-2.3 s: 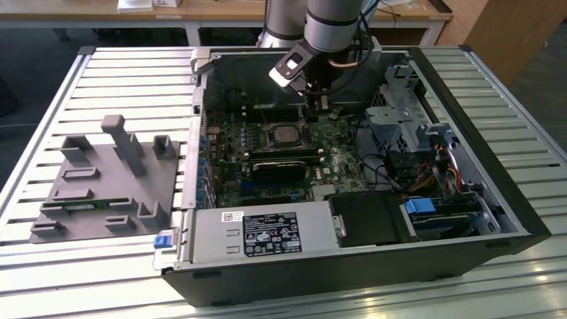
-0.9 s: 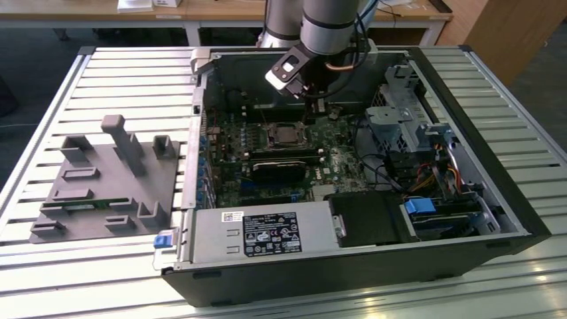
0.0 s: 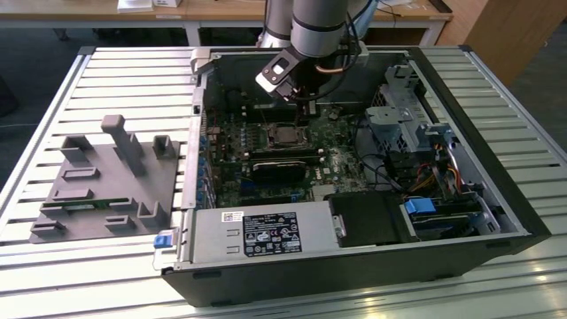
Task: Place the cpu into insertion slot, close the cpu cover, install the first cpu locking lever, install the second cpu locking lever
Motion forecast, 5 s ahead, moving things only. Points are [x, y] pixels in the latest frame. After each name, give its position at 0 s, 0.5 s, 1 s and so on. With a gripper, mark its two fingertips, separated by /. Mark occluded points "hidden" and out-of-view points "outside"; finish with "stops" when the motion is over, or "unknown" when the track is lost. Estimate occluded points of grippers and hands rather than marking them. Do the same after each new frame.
metal cpu locking lever: [296, 117] [295, 117] [294, 118] [292, 119] [290, 120] [288, 121] [287, 123] stops
gripper: [301, 130]/[300, 130] [300, 131]/[300, 131] [299, 132]/[299, 132] [295, 134]/[295, 133] [289, 135]/[289, 134] [285, 136]/[285, 135] [282, 137]/[282, 137] [279, 138]/[279, 137] stops

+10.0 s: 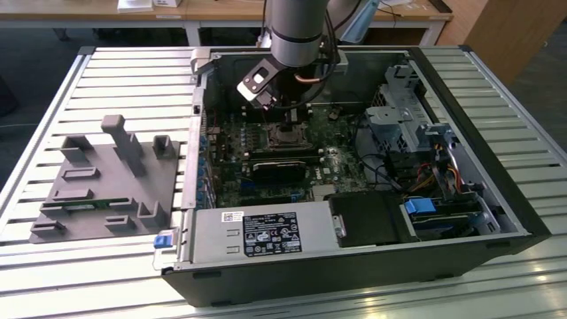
gripper: [286, 135]/[286, 135] [286, 135]/[286, 134] [286, 134]/[286, 134] [286, 133]/[286, 132] [286, 131]/[286, 131] [286, 129]/[286, 129] [286, 127]/[286, 127] [287, 125]/[287, 125] stops

